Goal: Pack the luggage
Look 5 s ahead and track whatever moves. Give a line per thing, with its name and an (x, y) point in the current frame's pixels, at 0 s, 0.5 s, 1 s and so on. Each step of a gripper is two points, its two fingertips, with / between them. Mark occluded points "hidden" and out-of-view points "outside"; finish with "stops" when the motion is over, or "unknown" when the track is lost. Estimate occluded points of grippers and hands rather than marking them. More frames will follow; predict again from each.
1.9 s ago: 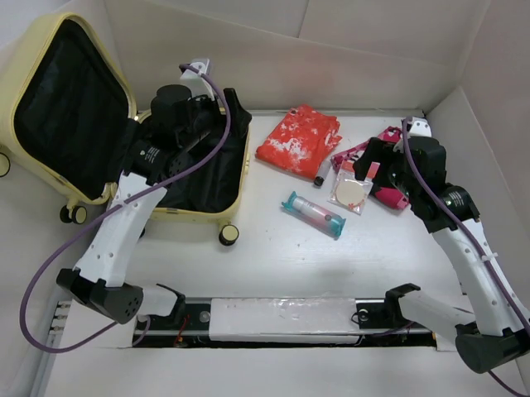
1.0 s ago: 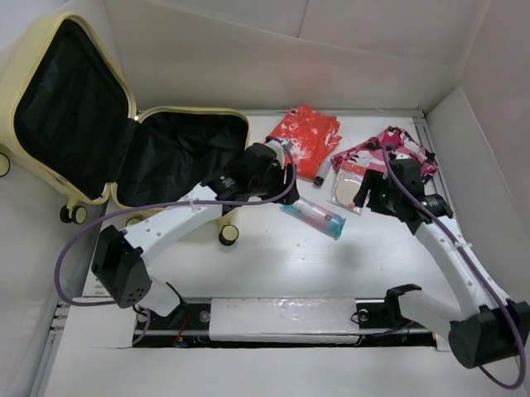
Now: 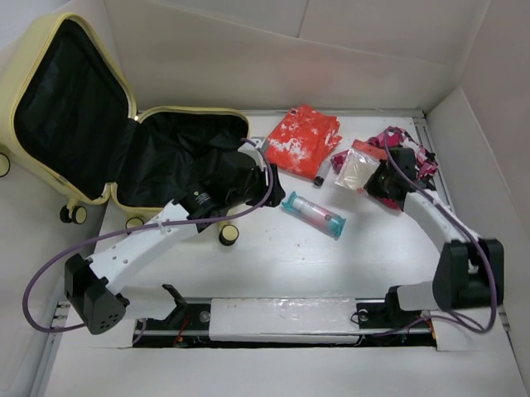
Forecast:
round powder puff in clear packet: (359, 167) (235, 176) (162, 181) (163, 183) (163, 183) (163, 183) hidden (166, 175) stops
small clear bottle with black cap: (322, 173) (322, 173) (322, 173) (322, 173) (325, 172) (316, 161) hidden hidden hidden hidden hidden
robot's left gripper: (266, 190)/(284, 192) (225, 133)/(247, 130) (239, 162)/(262, 160) (252, 173)/(273, 173) (253, 176)/(274, 176) (250, 158)/(271, 157) (223, 150)/(243, 146) (224, 160)/(247, 156) (259, 173)/(283, 173) (270, 170)/(293, 172) (265, 185)/(281, 183)
robot's right gripper: (366, 187)/(366, 187) (262, 156)/(266, 157) (325, 158)/(330, 161) (322, 173)/(333, 178) (322, 176)/(330, 179) (307, 165)/(316, 167) (199, 184)/(207, 184) (205, 164)/(219, 168) (305, 189)/(330, 191) (303, 206)/(329, 202) (304, 224)/(319, 221)

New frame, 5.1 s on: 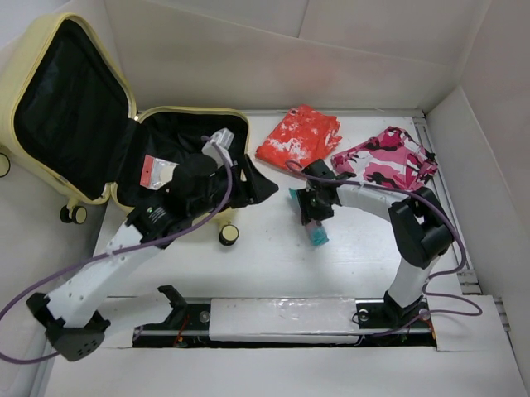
pink and teal wrapped tube: (309, 216) (282, 182) (218, 177) (217, 183) stops
robot's left gripper: (259, 188)/(277, 186) (253, 188)/(283, 185) (240, 170)/(267, 166) (218, 161)/(246, 151) (279, 149)/(290, 146) (290, 179)/(306, 167) (286, 182)/(294, 168) (285, 171)/(292, 157) (288, 168)/(293, 158) (292, 164)/(293, 162) (298, 151)/(300, 150)
robot's right gripper: (304, 223)/(316, 221) (276, 189)/(287, 188) (205, 175)/(215, 176) (201, 166)/(217, 172) (330, 159)/(331, 159) (343, 192)/(357, 197) (336, 222)/(351, 222) (335, 233)/(350, 231) (338, 232)/(352, 229) (346, 224)/(360, 220) (344, 212)/(360, 209)

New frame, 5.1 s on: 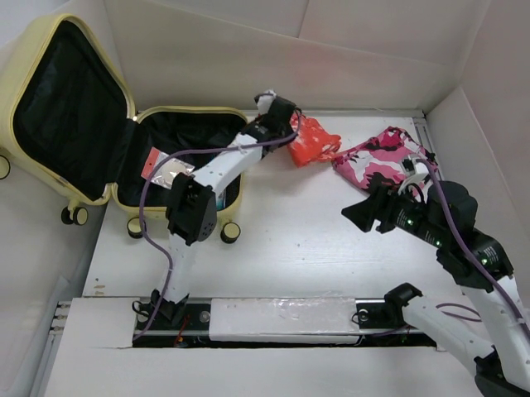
red and white folded garment: (309, 139) (228, 138) (190, 156) (188, 160) stops
pink camouflage folded garment: (387, 166) (387, 166) (387, 166) (387, 166) (383, 165) (372, 163) (357, 172) (358, 174) (358, 174) (339, 168) (219, 131)
robot's left gripper: (287, 136)/(290, 135) (189, 138)/(192, 136) (151, 157)/(158, 152) (190, 120)/(210, 107) (318, 191)/(338, 192) (310, 188)/(329, 186) (309, 192)/(327, 188) (320, 198)/(336, 190) (335, 187)/(339, 184) (315, 165)/(317, 164) (175, 135)/(177, 133)
robot's right gripper: (342, 209)/(358, 206) (337, 202)/(353, 199) (334, 200)/(353, 199) (361, 173)/(384, 188) (404, 190)/(413, 203) (378, 193)/(380, 195) (348, 195)/(369, 210) (353, 184)/(374, 200) (348, 192)/(368, 205) (345, 188)/(365, 200) (340, 185)/(359, 197)

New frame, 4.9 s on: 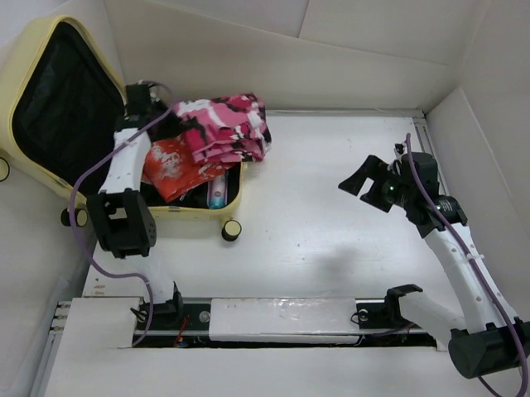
yellow hard-shell suitcase: (123, 132) (123, 132) (123, 132) (123, 132) (123, 132) (123, 132) (123, 132) (123, 132) (123, 132) (124, 132) (157, 138)
pink camouflage folded garment: (222, 130) (196, 144) (184, 155) stops
robot's left gripper: (188, 127)/(190, 125) (156, 150)/(158, 148) (130, 159)/(144, 144) (131, 128)/(146, 114) (105, 166)/(122, 147) (97, 207)/(114, 181) (56, 206)/(68, 179) (36, 180)/(48, 157) (32, 177)/(41, 158) (38, 167)/(39, 163) (105, 197)/(107, 194)
robot's right gripper: (340, 185)/(360, 197) (337, 187)/(357, 198) (326, 192)/(344, 200) (253, 193)/(253, 193) (255, 206)/(255, 206) (306, 251)/(314, 242) (312, 257)/(320, 244) (308, 260)/(316, 246) (304, 259)/(312, 246) (307, 257)/(316, 244) (297, 258)/(307, 246)

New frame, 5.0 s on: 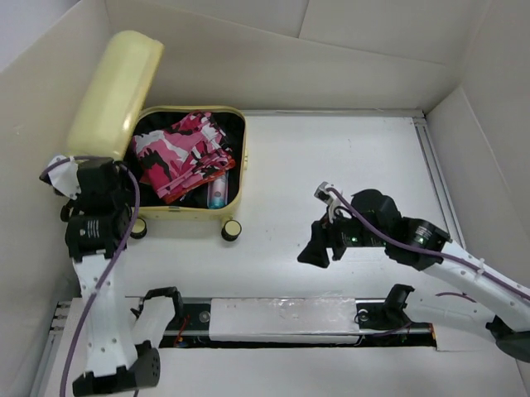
yellow hard-shell suitcase: (157, 137) (175, 150) (179, 157) (177, 157) (183, 158) (245, 160) (300, 164) (305, 165) (305, 165) (299, 161) (284, 149)
robot's left gripper: (105, 197)/(107, 194) (153, 175)/(174, 165) (116, 132)/(134, 111) (89, 151)/(103, 123) (114, 150)/(115, 147) (183, 146)/(185, 144) (240, 203)/(245, 200) (213, 105)/(227, 94) (228, 118)/(237, 109) (239, 127)/(244, 122) (208, 174)/(214, 170)
robot's right gripper: (297, 258)/(307, 246) (286, 254)/(297, 245) (301, 233)/(304, 231) (264, 201)/(285, 193) (269, 151)/(272, 151) (308, 134)/(314, 137) (351, 119)/(358, 124) (380, 133)/(381, 134) (371, 199)/(371, 199) (358, 204)/(358, 204) (349, 161)/(349, 161)

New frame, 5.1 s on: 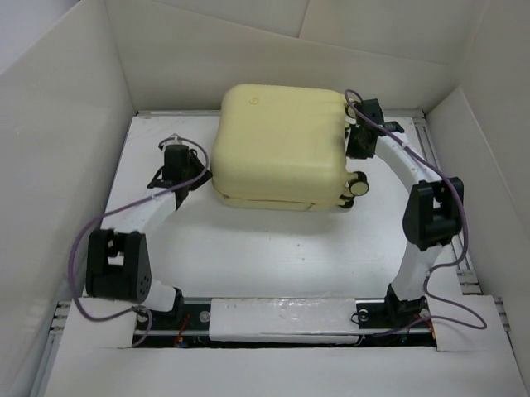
yellow hard-shell suitcase: (282, 148) (285, 158) (288, 158) stops
robot's left gripper: (208, 178)/(214, 174) (247, 204)/(266, 202) (194, 122)/(215, 107) (195, 148)/(206, 140) (212, 236)/(220, 228) (261, 200)/(275, 200) (246, 230)/(260, 227) (253, 230)/(266, 224) (254, 221)/(264, 215) (258, 219)/(265, 215) (259, 217)/(265, 214)
robot's right gripper: (348, 157)/(348, 157) (298, 109)/(308, 109) (342, 160)/(355, 164) (343, 195)/(347, 196) (335, 226)/(337, 226) (328, 233)/(333, 233) (325, 231)/(331, 231) (322, 230)/(332, 228) (320, 227)/(328, 226) (324, 223)/(329, 222) (320, 229)/(320, 229)

